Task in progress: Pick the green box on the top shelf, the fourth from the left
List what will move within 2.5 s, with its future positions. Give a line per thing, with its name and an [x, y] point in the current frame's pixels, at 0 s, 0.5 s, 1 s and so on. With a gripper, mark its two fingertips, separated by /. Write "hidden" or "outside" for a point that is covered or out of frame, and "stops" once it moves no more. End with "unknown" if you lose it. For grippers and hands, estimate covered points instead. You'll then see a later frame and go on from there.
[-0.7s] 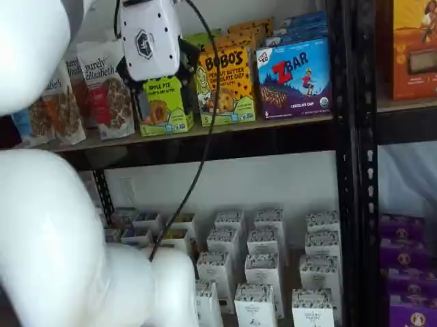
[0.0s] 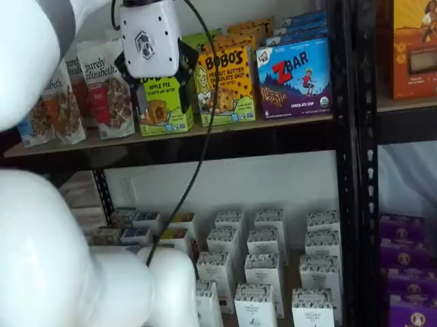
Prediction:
white gripper with black fingers: [140, 117]/[184, 113] [140, 108]/[183, 104] [140, 98]/[182, 96] [141, 94]/[180, 91] [142, 89]/[180, 85] [139, 82]/[176, 78]

